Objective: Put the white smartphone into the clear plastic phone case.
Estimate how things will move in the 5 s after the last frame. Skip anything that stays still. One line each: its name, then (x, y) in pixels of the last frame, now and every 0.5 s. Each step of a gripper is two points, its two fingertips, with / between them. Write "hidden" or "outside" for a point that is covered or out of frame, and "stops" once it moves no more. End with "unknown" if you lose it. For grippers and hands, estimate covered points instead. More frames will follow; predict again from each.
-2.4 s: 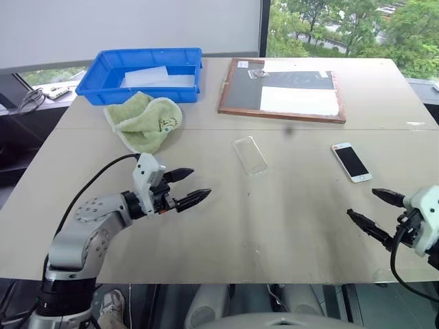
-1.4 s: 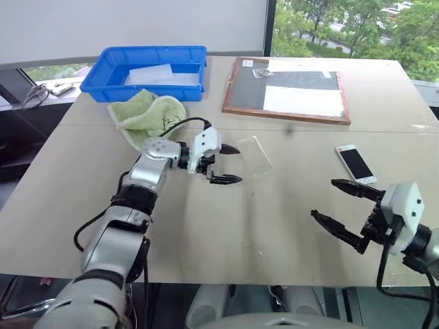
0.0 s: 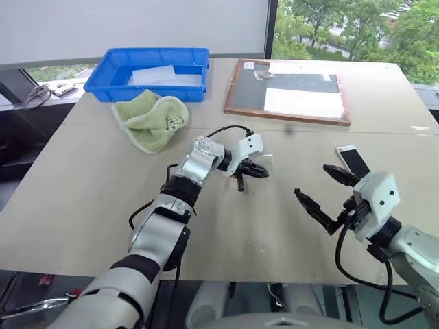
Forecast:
clear plastic phone case: (252, 164) (253, 167) (252, 169) (251, 171) (250, 171) (252, 171) (249, 174) stops
white smartphone: (356, 165) (355, 165) (352, 164) (348, 163) (331, 164) (278, 165) (264, 170) (262, 170) stops
left gripper: (265, 170)/(269, 175) (261, 167)/(269, 179) (255, 164)/(267, 183) (250, 160)/(266, 184) (240, 163)/(256, 187) (220, 176)/(235, 201) (212, 186)/(225, 212) (216, 184)/(229, 211) (215, 186)/(230, 210) (217, 191)/(223, 199) (216, 195)/(218, 197)
right gripper: (295, 191)/(323, 167) (309, 181)/(336, 164) (324, 172)/(349, 162) (333, 169)/(357, 162) (322, 174)/(339, 162) (278, 178)/(284, 157) (269, 182)/(268, 158) (269, 181)/(265, 157) (268, 179)/(264, 151) (257, 174)/(257, 167) (246, 177)/(247, 174)

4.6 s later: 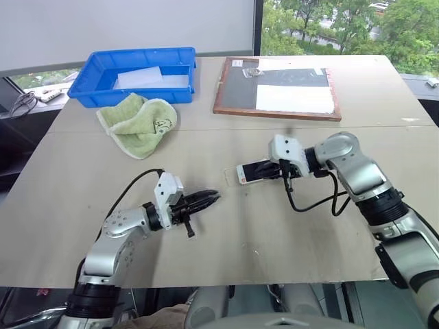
white smartphone: (261, 170) (260, 170) (257, 172) (256, 172) (255, 170) (255, 169) (255, 169) (254, 170) (254, 169) (251, 171) (245, 173)
left gripper: (218, 192)/(221, 196) (215, 195)/(217, 198) (215, 196)/(217, 198) (216, 197)/(217, 199) (216, 198)/(218, 200) (216, 199)/(218, 201) (216, 198)/(218, 200) (216, 197)/(217, 199) (212, 193)/(213, 195) (215, 184)/(217, 186) (221, 181)/(223, 183)
right gripper: (254, 173)/(256, 171) (244, 177)/(245, 175) (239, 179)/(240, 176) (241, 180)/(242, 177) (248, 181)/(249, 178) (256, 182)/(256, 179) (243, 176)/(244, 173) (237, 180)/(237, 177) (231, 167)/(232, 164) (249, 154)/(250, 151) (266, 162)/(268, 160)

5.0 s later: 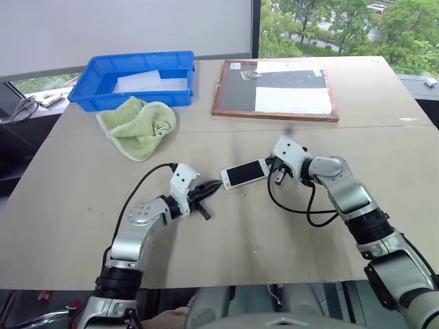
clear plastic phone case: (245, 174) (254, 179) (280, 180) (282, 178) (283, 178) (283, 178) (283, 178) (283, 179) (281, 179) stops
white smartphone: (245, 173) (254, 179) (280, 179) (282, 177) (283, 178) (283, 178) (283, 178) (283, 178) (281, 178) stops
left gripper: (221, 181)/(223, 183) (228, 183)/(230, 185) (253, 183)/(255, 185) (247, 176)/(249, 178) (246, 175)/(248, 177) (255, 178)/(257, 180) (257, 178)/(259, 180) (251, 166)/(253, 168) (260, 168)/(262, 170) (268, 176)/(270, 178) (270, 181)/(272, 184)
right gripper: (266, 162)/(268, 160) (276, 172)/(278, 169) (304, 175)/(305, 172) (306, 177)/(308, 174) (306, 172)/(307, 169) (307, 169)/(308, 166) (306, 173)/(307, 170) (315, 169)/(316, 166) (310, 169)/(312, 166) (296, 176)/(297, 174) (288, 181)/(289, 178)

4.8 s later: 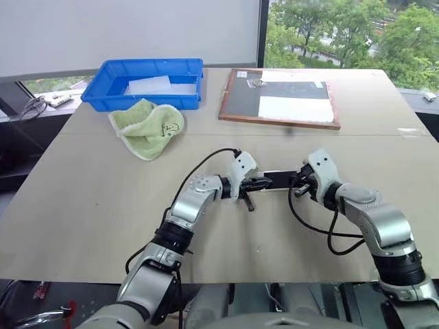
clear plastic phone case: (281, 180) (279, 185) (279, 186) (288, 189) (293, 189) (294, 188) (294, 189) (292, 190) (290, 188) (288, 184) (287, 182)
white smartphone: (281, 180) (279, 184) (279, 185) (288, 188) (293, 189) (294, 188) (294, 188) (292, 189) (290, 187) (288, 184) (287, 182)
left gripper: (271, 180)/(273, 182) (269, 184)/(271, 187) (271, 185)/(273, 187) (270, 185)/(273, 187) (271, 183)/(274, 185) (273, 182)/(275, 184) (274, 183)/(277, 186) (277, 186)/(279, 189) (277, 184)/(280, 186) (263, 159)/(275, 170) (237, 164)/(253, 185)
right gripper: (289, 180)/(290, 177) (286, 184)/(287, 181) (287, 185)/(288, 182) (298, 191)/(299, 188) (307, 193)/(308, 190) (313, 192)/(314, 190) (313, 193)/(314, 190) (308, 194)/(310, 191) (304, 188)/(306, 185) (302, 174)/(317, 161) (324, 184)/(349, 165)

